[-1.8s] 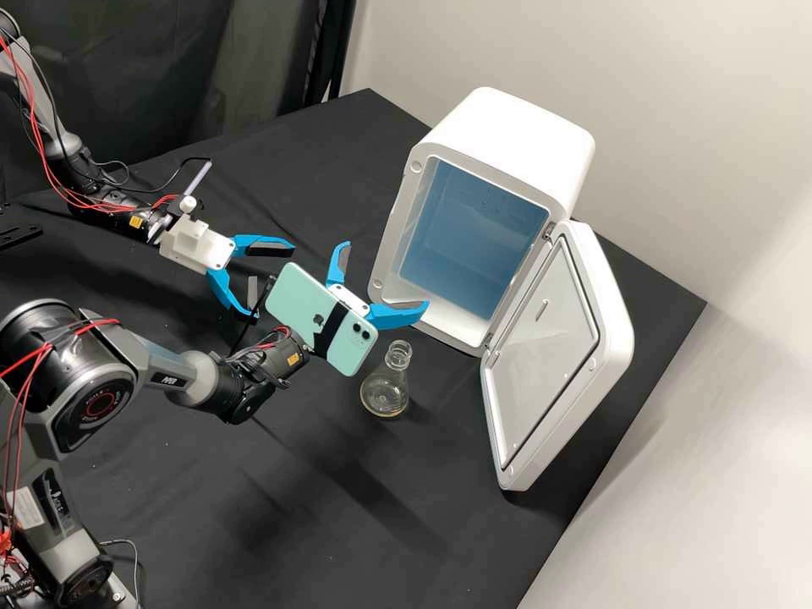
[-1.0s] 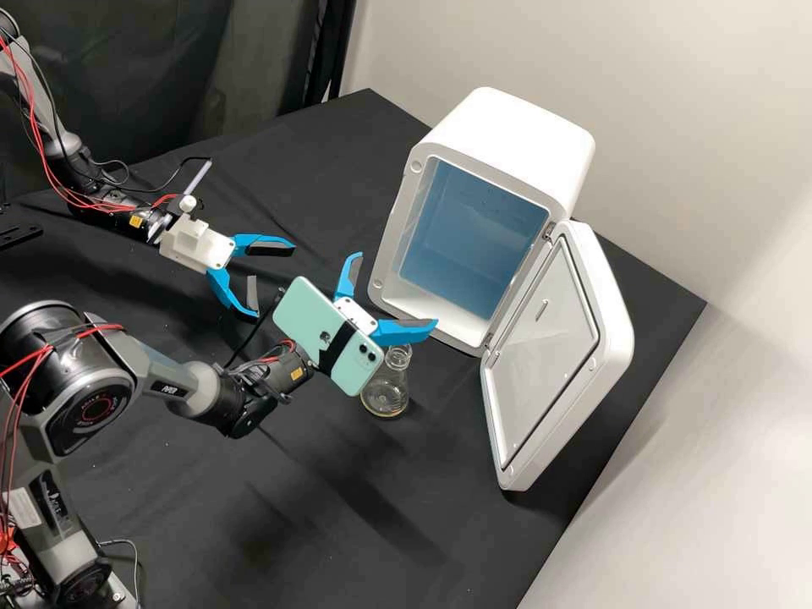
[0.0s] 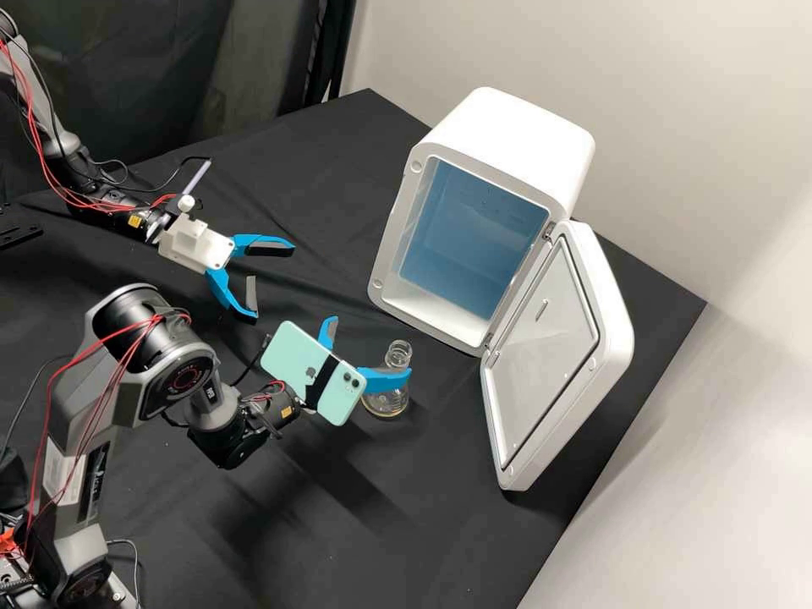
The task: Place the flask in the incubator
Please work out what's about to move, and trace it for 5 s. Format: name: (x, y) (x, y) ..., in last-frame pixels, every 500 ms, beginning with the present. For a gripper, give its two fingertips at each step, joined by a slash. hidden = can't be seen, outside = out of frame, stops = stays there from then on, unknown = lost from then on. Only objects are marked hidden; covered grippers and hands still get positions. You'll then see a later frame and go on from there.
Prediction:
right gripper with blue fingers and phone: (337, 316)/(412, 370) (370, 327)/(436, 396) (369, 326)/(434, 394) (368, 329)/(431, 397) (370, 337)/(432, 406) (371, 338)/(433, 406) (369, 336)/(431, 404) (367, 335)/(430, 402) (366, 336)/(429, 402) (368, 338)/(427, 401) (374, 343)/(424, 396)

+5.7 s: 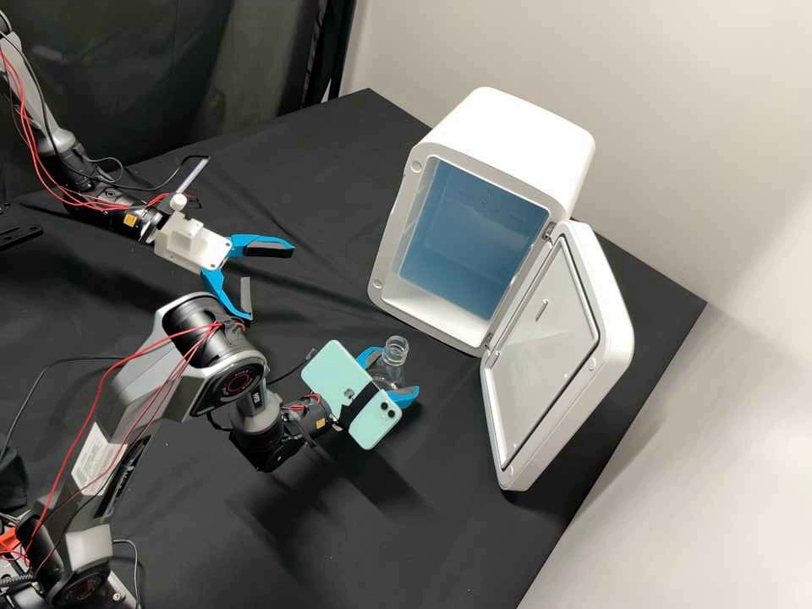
clear glass conical flask: (387, 379) (389, 376) (391, 372) (409, 360) (424, 346) (423, 344) (426, 340) (430, 336) (434, 332) (441, 330) (468, 334)
right gripper with blue fingers and phone: (382, 349)/(419, 388) (384, 346)/(420, 384) (385, 343)/(422, 379) (407, 332)/(444, 367) (421, 318)/(458, 353) (420, 317)/(457, 351) (424, 314)/(460, 348) (428, 310)/(463, 344) (431, 307)/(466, 340) (437, 309)/(469, 340) (474, 308)/(503, 346)

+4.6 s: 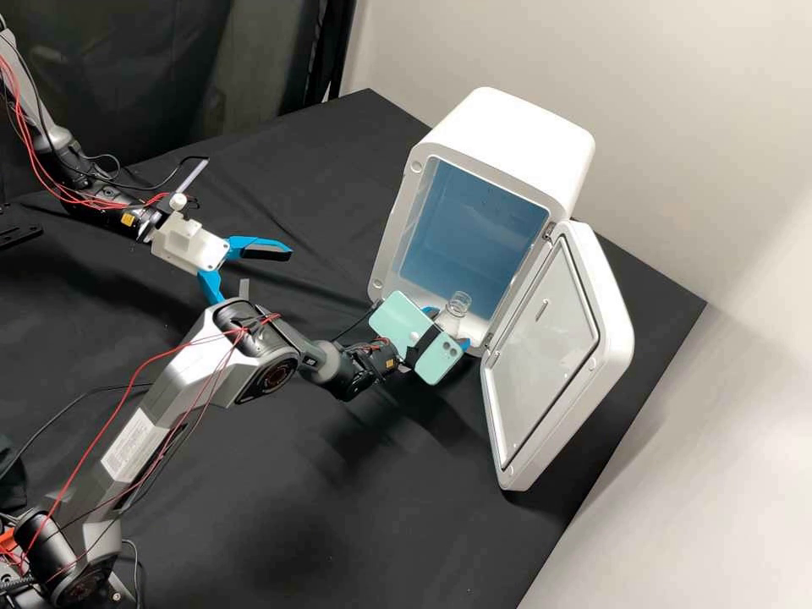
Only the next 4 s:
clear glass conical flask: (443, 330) (473, 334) (470, 307) (454, 287) (446, 286) (458, 285) stops
right gripper with blue fingers and phone: (438, 310)/(469, 340) (481, 308)/(510, 347) (472, 283)/(503, 321) (450, 262)/(479, 302) (440, 266)/(467, 301) (455, 264)/(483, 294) (455, 265)/(485, 295) (450, 266)/(488, 305) (444, 267)/(491, 316)

